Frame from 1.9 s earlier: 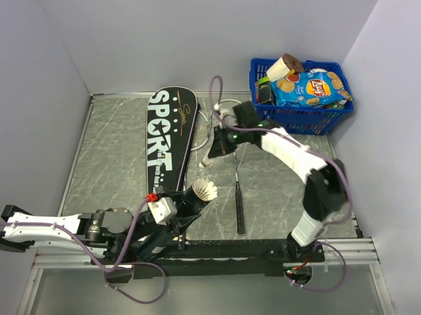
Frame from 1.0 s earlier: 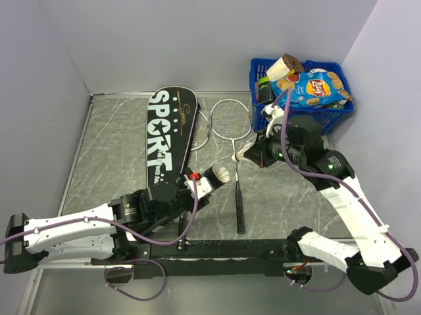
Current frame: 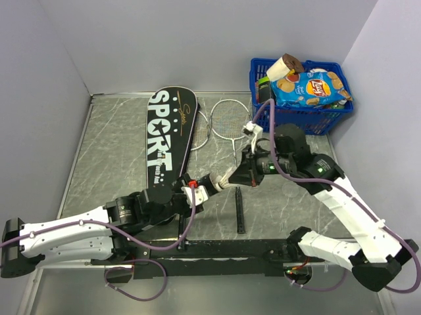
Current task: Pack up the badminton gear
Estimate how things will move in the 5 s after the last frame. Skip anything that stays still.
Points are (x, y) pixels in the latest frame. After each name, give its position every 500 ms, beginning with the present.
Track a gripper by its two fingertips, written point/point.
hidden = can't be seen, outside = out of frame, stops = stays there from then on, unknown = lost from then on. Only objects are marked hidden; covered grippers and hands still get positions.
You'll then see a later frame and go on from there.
white shuttlecock: (226, 180) (209, 181) hidden hidden hidden hidden hidden hidden hidden hidden hidden
black shuttlecock tube: (174, 201) (168, 205) (167, 205) (166, 206) (168, 206) (171, 206) stops
robot's left gripper: (197, 182)/(205, 200) (192, 183)/(200, 201) (188, 185)/(196, 203) (185, 185)/(194, 203) (191, 183)/(199, 200) stops
robot's right gripper: (228, 180)/(228, 180) (206, 183)/(206, 183) (190, 191)/(190, 191) (189, 190)/(193, 187) (213, 163)/(221, 160) (249, 156)/(264, 158) (272, 176)/(285, 183) (276, 179)/(287, 186) (278, 184)/(285, 189) (281, 185)/(282, 186) (280, 185)/(280, 185)

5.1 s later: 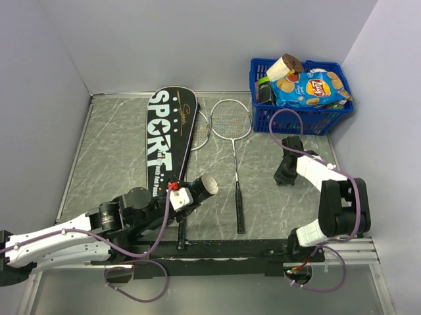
clear plastic tube lid: (285, 186) (254, 173) (229, 174) (219, 183) (211, 188) (209, 188) (209, 189) (208, 189) (206, 191) (203, 187) (202, 186)
robot's right gripper: (279, 183)/(279, 183) (254, 168)/(254, 168) (230, 171)/(230, 171) (220, 181)/(220, 181) (211, 189)/(211, 189) (209, 190)/(209, 190) (208, 192)/(208, 192) (208, 194)/(209, 193) (205, 196)/(206, 195) (197, 188)/(198, 187) (195, 178)/(195, 178)

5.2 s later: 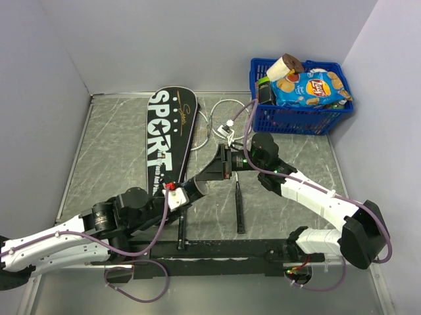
black shuttlecock tube: (166, 209) (165, 209) (165, 209) (166, 210) (166, 212) (166, 209) (161, 191) (145, 169) (126, 159) (115, 154) (114, 155)
clear plastic tube lid: (202, 186) (202, 187) (202, 187) (204, 190) (206, 196) (205, 190) (196, 158) (169, 126) (134, 119) (115, 115) (116, 116)
robot's left gripper: (185, 187)/(193, 205) (185, 188)/(192, 206) (185, 188)/(193, 207) (185, 189)/(193, 207) (188, 193)/(195, 211) (187, 197)/(192, 216) (186, 169)/(197, 186) (143, 121)/(160, 129) (115, 114)/(130, 116) (104, 121)/(125, 121) (131, 91)/(155, 95)
robot's right gripper: (195, 178)/(196, 178) (200, 181)/(201, 181) (203, 184)/(203, 184) (200, 188)/(200, 188) (206, 200)/(206, 200) (208, 208)/(208, 208) (224, 161)/(224, 161) (239, 165)/(239, 165) (238, 193)/(238, 193) (240, 198)/(242, 198) (236, 198)/(242, 198)

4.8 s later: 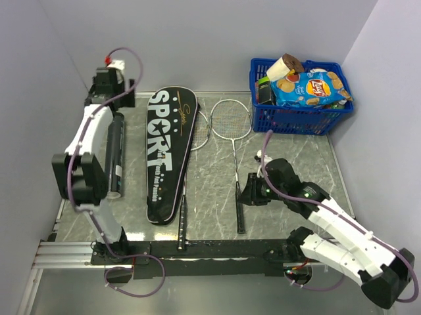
robot's left gripper: (108, 99)/(131, 101) (169, 146)/(191, 152) (168, 177)/(190, 183) (167, 179)/(185, 184) (167, 181)/(181, 184) (174, 184)/(175, 184) (177, 175)/(178, 175) (167, 163)/(167, 163) (166, 162)/(167, 162) (166, 166)/(167, 166) (167, 168)/(167, 168)
robot's right gripper: (238, 200)/(241, 199) (235, 194)/(242, 193) (236, 198)/(244, 198) (236, 200)/(243, 201) (236, 202)/(242, 202) (236, 203)/(242, 204) (228, 192)/(235, 193) (223, 172)/(230, 172) (235, 173)/(242, 173) (237, 172)/(238, 172) (238, 173)/(238, 173)

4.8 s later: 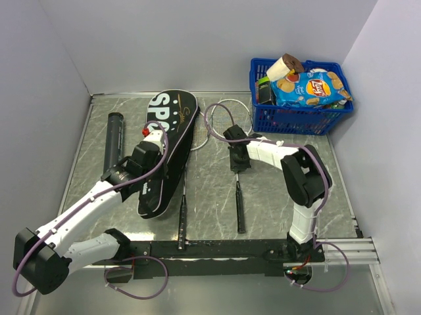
black SPORT racket bag: (168, 153) (169, 152) (171, 150) (173, 149) (175, 155) (178, 162) (179, 162) (180, 161) (180, 161) (176, 162) (168, 165)
white badminton racket: (234, 165) (234, 179) (235, 194) (228, 205) (211, 186) (194, 166) (191, 161) (191, 161) (191, 161) (186, 161) (176, 159)
robot's left gripper: (166, 168)/(167, 168) (167, 169)/(167, 169) (171, 160)/(171, 160) (174, 161)/(175, 161) (178, 175)/(178, 175) (181, 181)/(181, 181) (184, 185)/(184, 185) (185, 182)/(186, 182) (185, 182)/(185, 182) (185, 182)/(185, 182) (184, 187)/(184, 187)
robot's right gripper: (237, 172)/(237, 172) (239, 177)/(239, 177) (245, 203)/(245, 203) (235, 211)/(235, 211) (209, 198)/(209, 198) (195, 165)/(195, 165) (200, 179)/(208, 178) (216, 213)/(224, 211) (206, 220)/(215, 219) (206, 222)/(211, 221) (196, 212)/(201, 211)

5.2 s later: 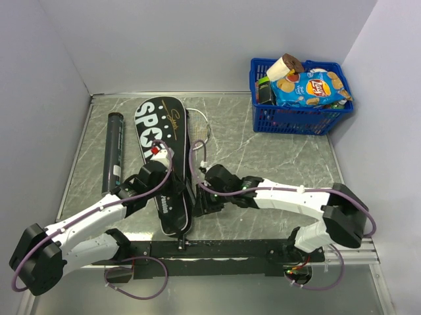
black SPORT racket bag: (165, 165) (162, 167) (179, 168) (179, 168) (179, 169) (179, 169) (182, 169) (188, 168) (187, 162) (174, 156) (166, 154)
robot's left gripper: (185, 186)/(185, 186) (185, 188)/(186, 188) (189, 192)/(189, 192) (191, 191)/(191, 191) (191, 192)/(191, 192) (191, 192)/(191, 192) (192, 193)/(192, 193) (193, 193)/(193, 193) (187, 173)/(187, 173) (161, 163)/(161, 163) (149, 169)/(149, 169)
robot's right gripper: (193, 214)/(198, 213) (182, 224)/(189, 222) (185, 217)/(194, 213) (197, 217)/(202, 215) (189, 215)/(194, 214) (189, 218)/(194, 216) (185, 221)/(186, 220) (176, 222)/(177, 222) (187, 209)/(193, 207) (209, 195)/(219, 193) (187, 177)/(196, 176)

